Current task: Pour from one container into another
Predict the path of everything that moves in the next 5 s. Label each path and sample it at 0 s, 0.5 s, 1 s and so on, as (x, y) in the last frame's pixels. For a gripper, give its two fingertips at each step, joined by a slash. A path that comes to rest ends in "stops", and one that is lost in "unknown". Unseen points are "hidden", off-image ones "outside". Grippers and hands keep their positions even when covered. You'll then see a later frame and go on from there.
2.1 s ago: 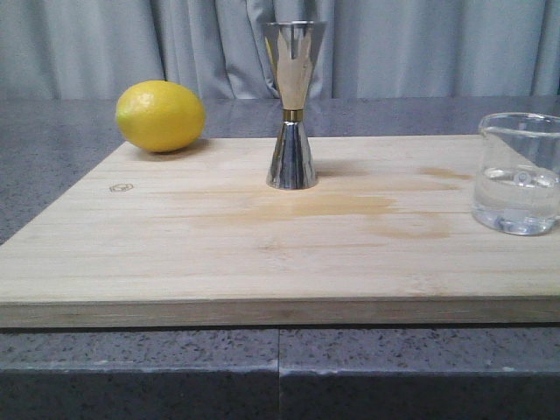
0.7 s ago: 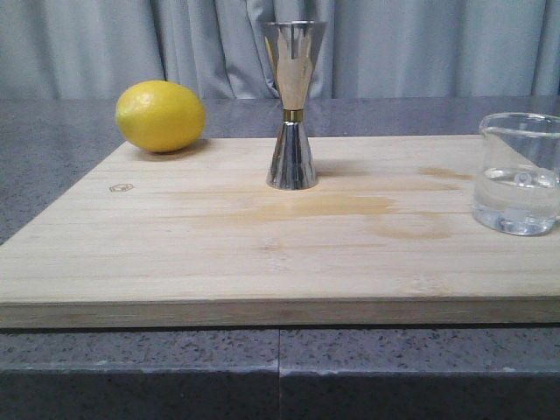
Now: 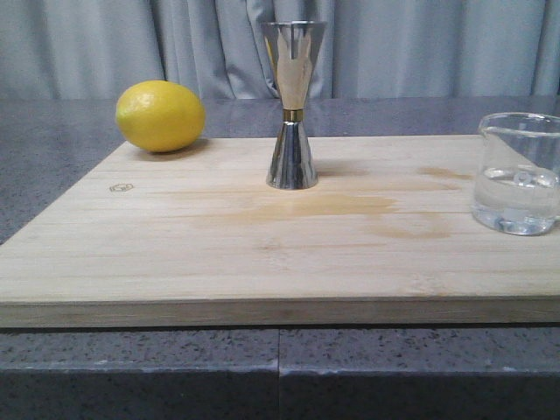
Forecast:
robot's left gripper: outside outside outside outside outside outside (194, 57)/(209, 59) (254, 109)/(268, 120) (287, 111)/(300, 120) (311, 116)/(327, 127) (312, 118)/(325, 126)

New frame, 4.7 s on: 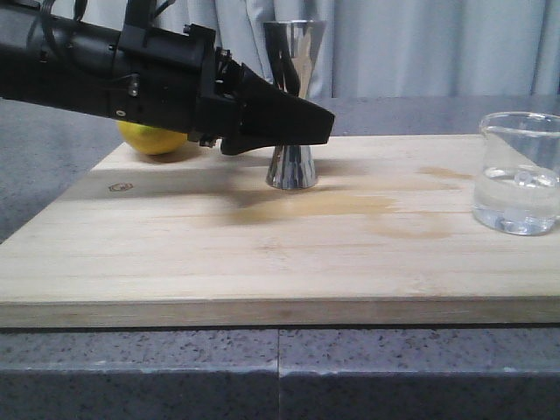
steel double-cone jigger: (293, 105) (293, 105) (295, 101) (300, 88) (302, 81) stops
robot's left gripper: (311, 117)/(326, 128) (316, 116)/(325, 122) (320, 114)/(326, 118) (327, 90)/(332, 93) stops
robot's right gripper: outside outside outside outside outside outside outside (552, 117)/outside (539, 140)/outside (480, 191)/(544, 171) (455, 191)/(519, 172)

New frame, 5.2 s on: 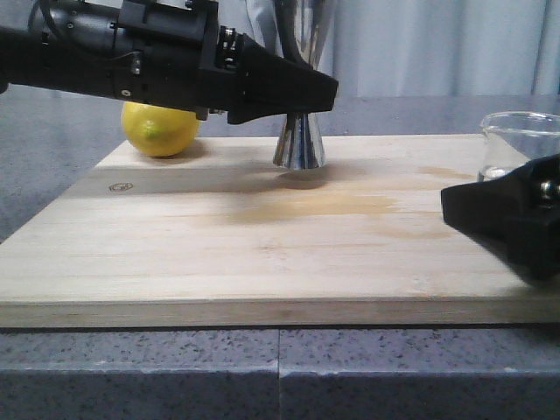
steel double-cone jigger: (301, 81) (301, 81) (301, 81) (301, 81) (301, 81) (305, 60) stops
small clear glass beaker: (520, 173) (522, 172) (514, 123) (493, 61) (473, 0) hidden hidden hidden hidden hidden hidden
robot's left gripper: (327, 91)/(333, 94) (327, 91)/(333, 94) (327, 91)/(333, 94) (327, 91)/(333, 94) (327, 91)/(333, 94) (332, 69)/(338, 70) stops
robot's right gripper: (449, 201)/(512, 181) (459, 190)/(504, 177) (448, 140)/(493, 130) (449, 91)/(492, 83) outside outside outside outside outside (368, 0)/outside (372, 7)/outside

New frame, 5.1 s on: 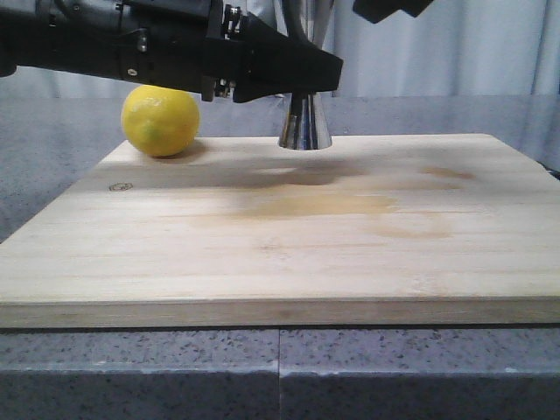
robot's right gripper: (372, 7)/outside (372, 2)/outside outside outside outside outside outside outside outside outside outside

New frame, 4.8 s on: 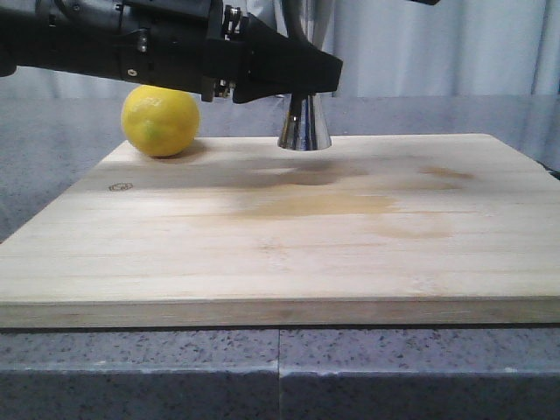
small clear glass beaker: hidden hidden hidden hidden hidden hidden hidden hidden (520, 52) (486, 115) (471, 136)
robot's right gripper: outside outside outside outside outside outside outside (453, 7)/outside (487, 68)/(533, 66) (436, 132)/(478, 127) (427, 154)/(469, 147)

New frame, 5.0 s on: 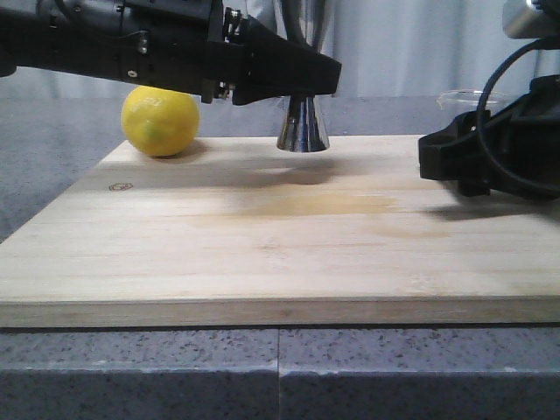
steel double-cone jigger: (304, 65) (303, 66) (300, 73) (297, 81) (299, 98) stops
robot's left gripper: (330, 75)/(336, 76) (329, 76)/(335, 78) (328, 81)/(333, 85) (325, 92)/(329, 96) (325, 108)/(329, 113) (323, 103)/(332, 114) (315, 106)/(327, 117) (281, 113)/(291, 124) (136, 26)/(153, 25) outside outside
robot's right gripper: (427, 154)/(469, 147) (433, 78)/(501, 72) outside outside outside outside outside outside outside outside outside

